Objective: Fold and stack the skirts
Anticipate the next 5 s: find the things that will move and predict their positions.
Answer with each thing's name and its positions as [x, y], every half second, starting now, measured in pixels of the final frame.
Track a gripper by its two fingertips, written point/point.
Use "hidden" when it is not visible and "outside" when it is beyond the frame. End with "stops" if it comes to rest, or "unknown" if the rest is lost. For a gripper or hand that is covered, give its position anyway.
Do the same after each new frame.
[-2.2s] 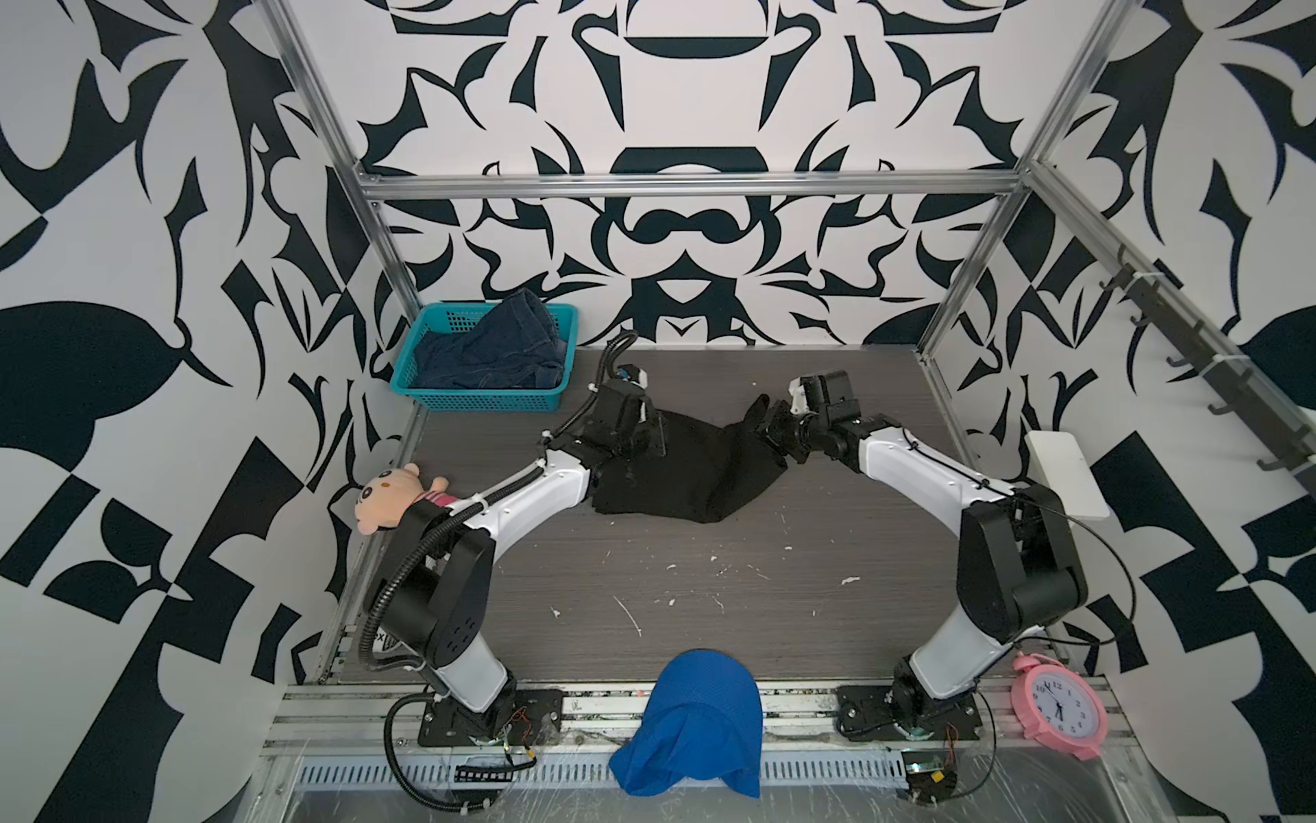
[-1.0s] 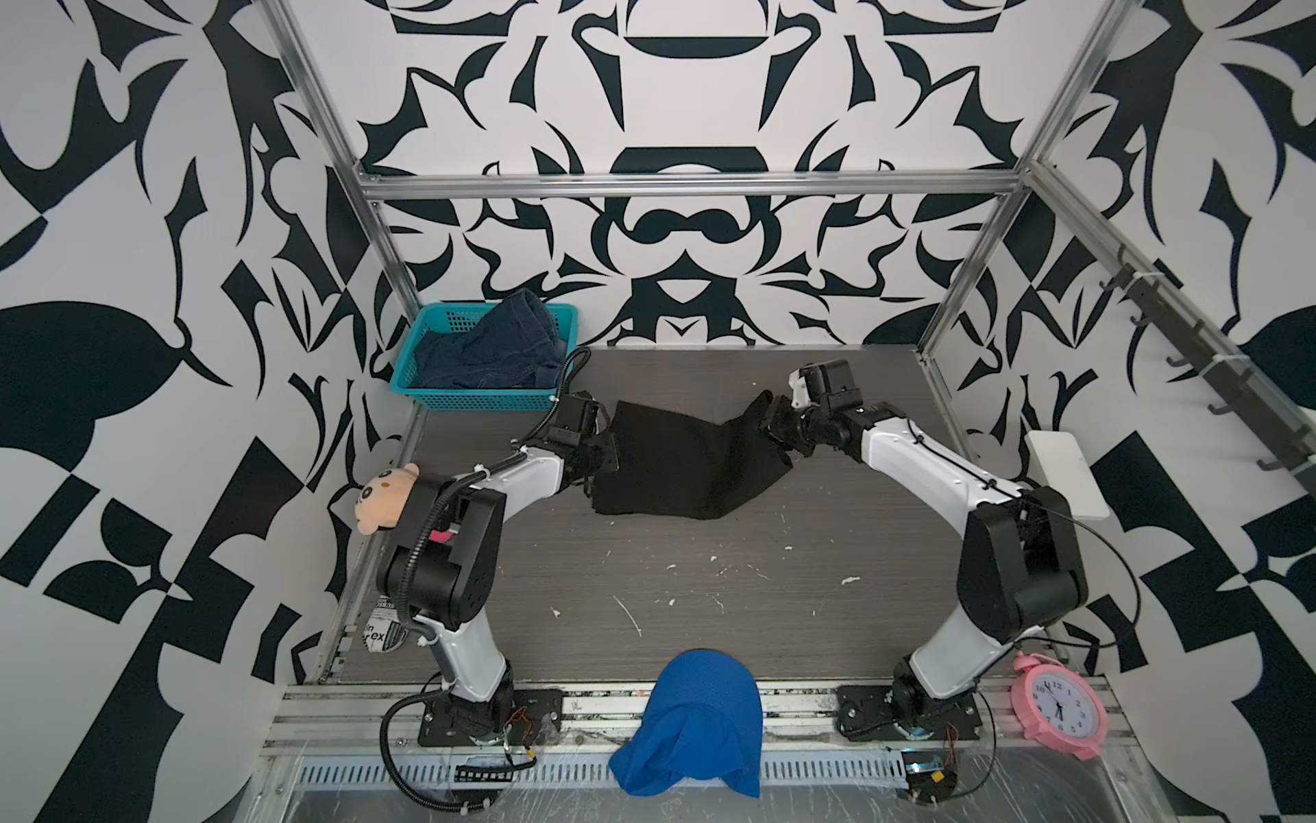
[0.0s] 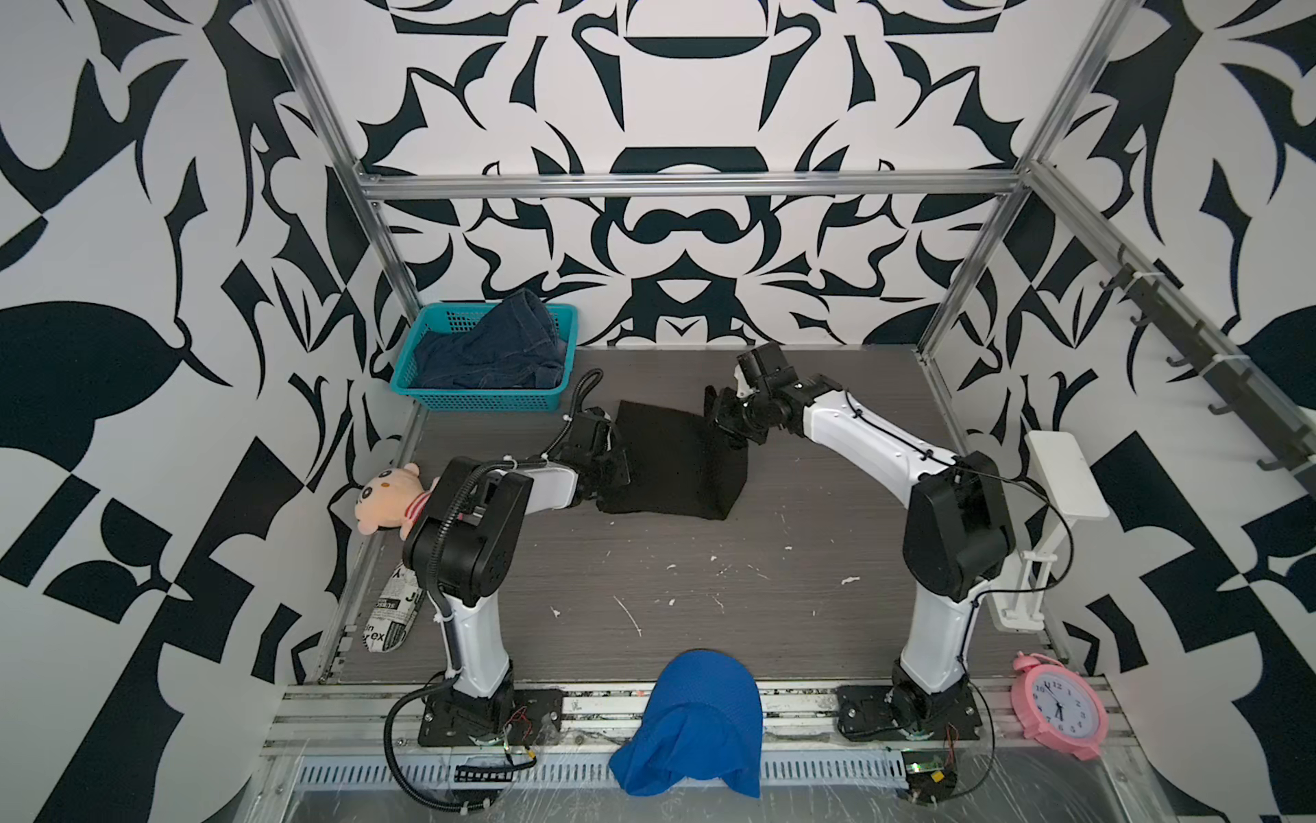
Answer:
black skirt: [670, 457] [663, 458] [659, 458] [656, 456] [652, 454] stops
left gripper: [627, 484]/[625, 467] [629, 486]/[627, 470] [625, 491]/[622, 474] [612, 489]/[608, 468] [600, 487]/[594, 462] [602, 483]/[597, 458] [628, 475]/[623, 455] stops
right gripper: [714, 409]/[718, 420] [673, 415]/[678, 425] [650, 421]/[656, 431] [642, 416]/[648, 428] [634, 412]/[640, 424] [642, 417]/[648, 430] [674, 435]/[679, 451] [693, 445]/[697, 461] stops

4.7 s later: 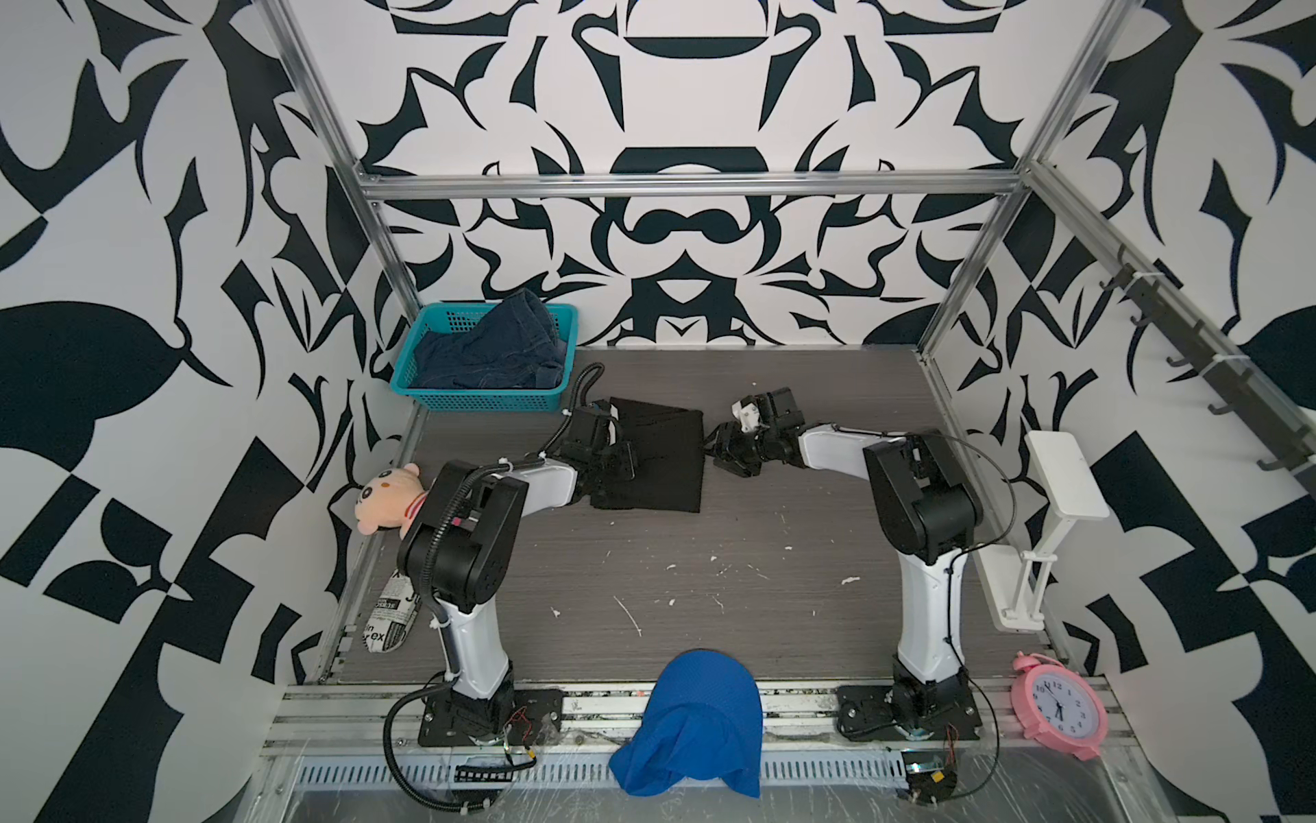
black skirt: [648, 455] [638, 457] [637, 457] [679, 433] [773, 405] [835, 406] [867, 409] [879, 398] [876, 382] stops
left gripper: [635, 475]/[633, 457] [634, 477]/[631, 459] [630, 475]/[628, 456] [616, 467]/[614, 436] [609, 468]/[608, 428] [610, 474]/[609, 432] [609, 475]/[607, 434] [609, 476]/[607, 435] [611, 477]/[609, 436] [613, 475]/[611, 435] [619, 470]/[618, 430]
right gripper: [705, 438]/[711, 457] [690, 446]/[694, 461] [690, 449]/[693, 460] [733, 428]/[735, 437] [820, 401]/[822, 411] [874, 410]/[876, 421] [898, 422]/[900, 432] [900, 414]/[902, 425] [889, 402]/[891, 414] [883, 389]/[884, 421] [873, 391]/[878, 426]

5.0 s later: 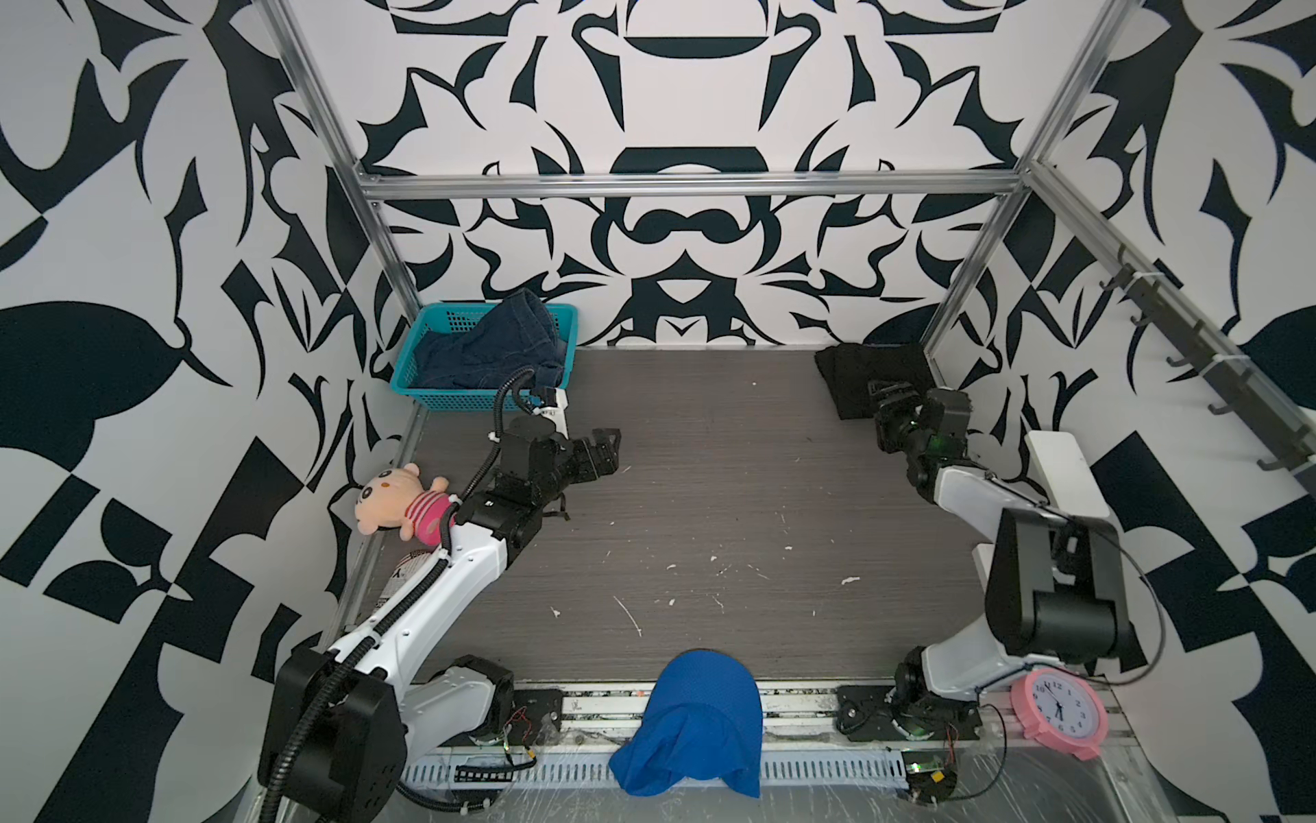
blue denim skirt: [496, 348] [496, 348] [496, 348] [496, 348] [496, 348] [496, 346] [497, 325] [504, 307] [592, 370] [653, 461] [653, 453]
left gripper: [619, 469]/[619, 430] [619, 465]/[620, 429] [584, 413]/[583, 385] [549, 377]/[545, 353] [547, 362]/[541, 346] [541, 351]/[537, 343] [508, 280]/[504, 269] [483, 215]/[479, 200] [565, 257]/[562, 243] [634, 359]/[634, 349] [672, 371]/[672, 360]
right gripper: [872, 391]/[878, 426] [776, 412]/[790, 435] [722, 418]/[739, 439] [696, 402]/[715, 422] [684, 411]/[707, 432] [674, 403]/[694, 426] [666, 403]/[687, 424] [660, 403]/[683, 422] [710, 397]/[727, 425] [760, 413]/[777, 446] [723, 454]/[750, 487]

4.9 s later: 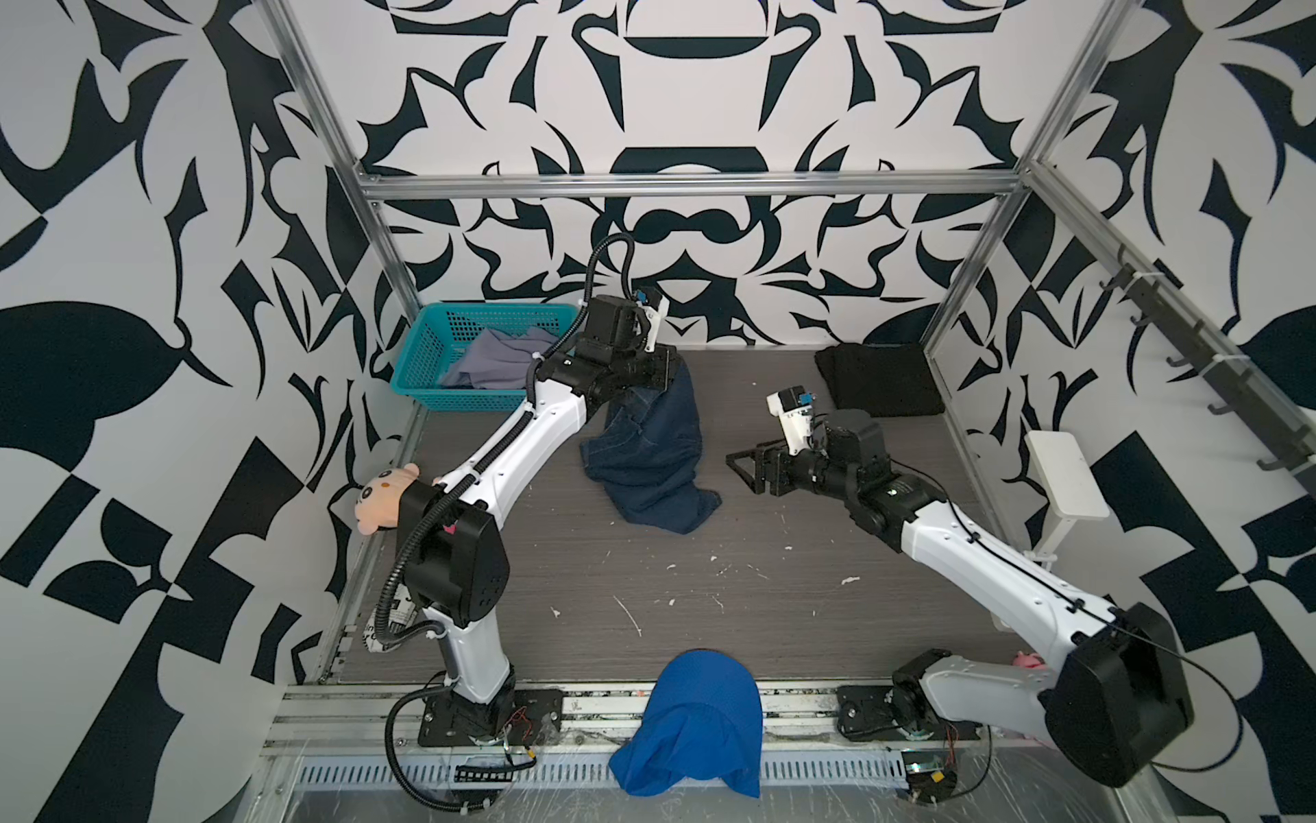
blue denim skirt: [650, 451] [660, 461] [674, 488] [687, 479] [716, 467] [710, 481] stops
left gripper: [677, 368]/[677, 358] [658, 377]/[658, 367] [662, 385]/[662, 375] [647, 366]/[647, 356] [641, 366]/[641, 356] [610, 374]/[615, 356] [614, 469]/[616, 445] [629, 538]/[627, 514] [627, 531]/[625, 517] [621, 523]/[620, 514] [614, 518]/[614, 509]
right gripper: [726, 457]/[753, 490] [716, 448]/[742, 481] [707, 442]/[734, 471] [724, 431]/[748, 458] [765, 423]/[788, 454] [749, 432]/[773, 463] [795, 471]/[812, 498] [846, 503]/[857, 526] [840, 509]/[854, 533] [833, 519]/[843, 535] [827, 529]/[833, 539]

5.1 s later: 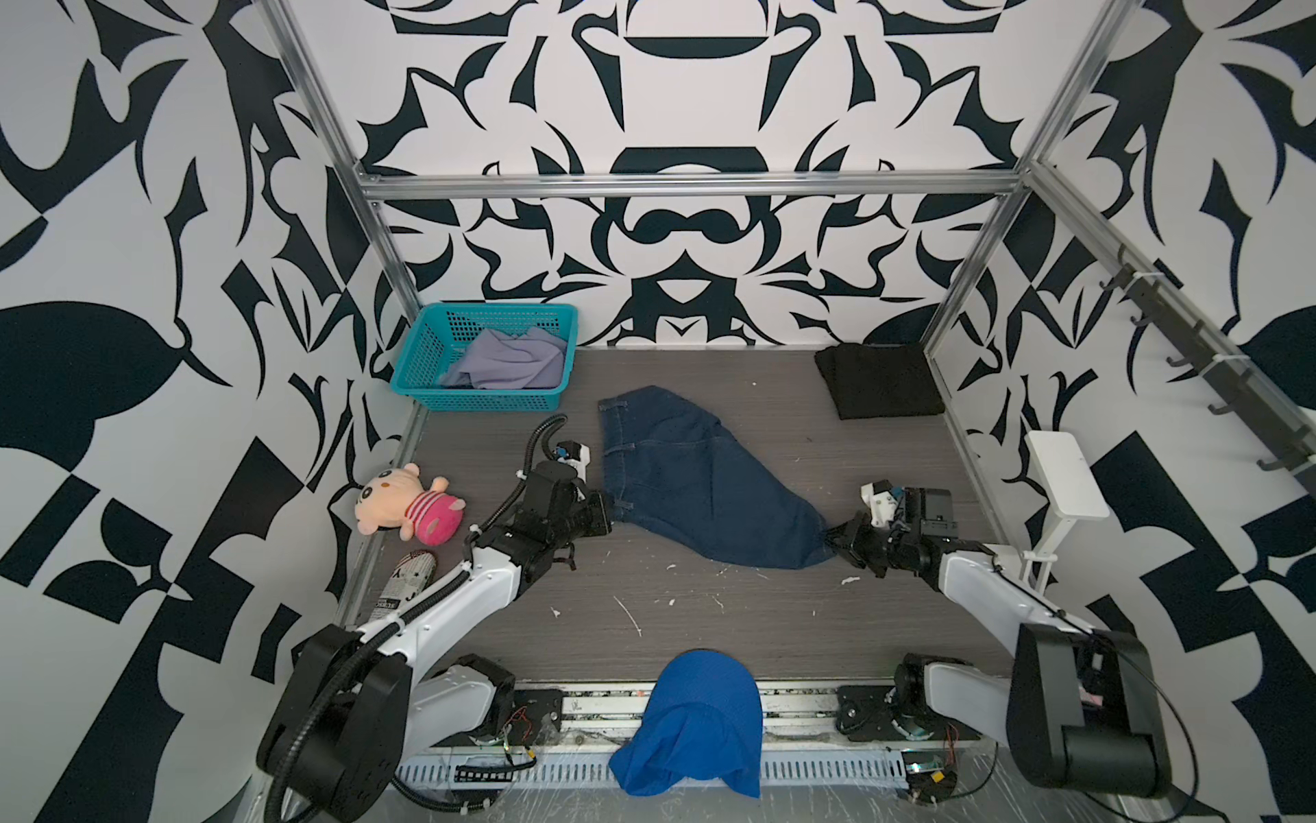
blue denim skirt: [701, 484] [696, 522] [717, 534] [713, 518] [695, 502] [695, 502] [695, 501] [700, 486] [711, 483] stops
left gripper: [613, 516]/[613, 508] [582, 489]/[578, 479] [579, 445]/[575, 435] [582, 414]/[581, 395] [584, 417]/[587, 388] [582, 516]/[579, 487] [572, 532]/[570, 517] [575, 482]/[573, 464] [590, 476]/[589, 456] [598, 488]/[595, 471] [600, 481]/[598, 468]
right gripper: [825, 531]/[831, 541] [854, 473]/[858, 483] [886, 408]/[888, 418] [859, 375]/[868, 392] [813, 387]/[829, 413] [798, 519]/[811, 544] [789, 567]/[797, 581] [804, 486]/[810, 498] [806, 479]/[813, 496] [806, 486]/[813, 502] [803, 470]/[811, 484]

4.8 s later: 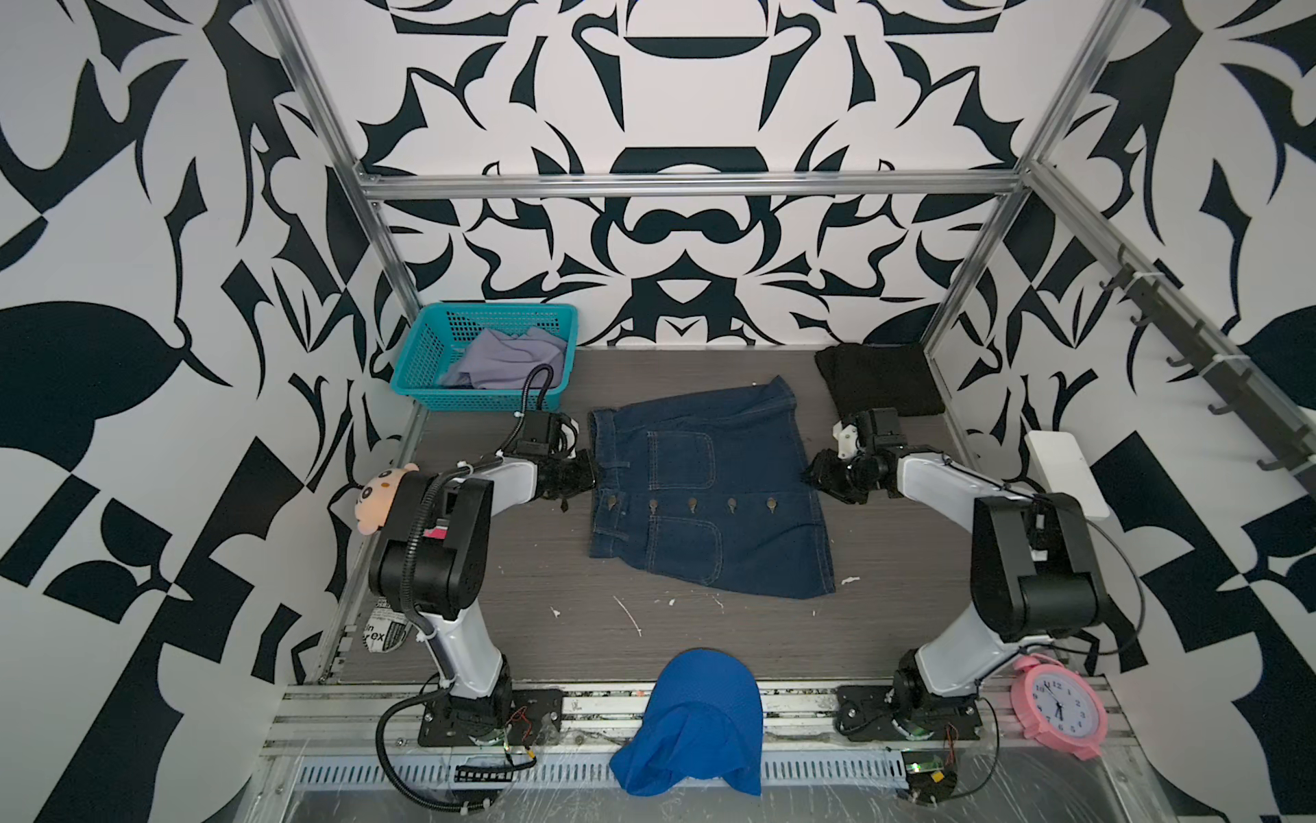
left gripper: [598, 481]/[596, 467] [603, 480]/[601, 469] [606, 479]/[604, 470] [603, 467]/[601, 458] [602, 461]/[600, 453] [601, 461]/[599, 453] [597, 461]/[595, 453] [591, 449]/[589, 440] [584, 446]/[581, 430] [616, 433]/[616, 416] [605, 438]/[605, 424]
right gripper: [804, 471]/[812, 486] [803, 469]/[810, 482] [801, 467]/[807, 479] [800, 452]/[813, 467] [800, 463]/[812, 478] [793, 477]/[802, 488] [793, 465]/[802, 473] [791, 449]/[799, 458] [797, 434]/[809, 448] [769, 414]/[777, 432] [744, 418]/[753, 430]

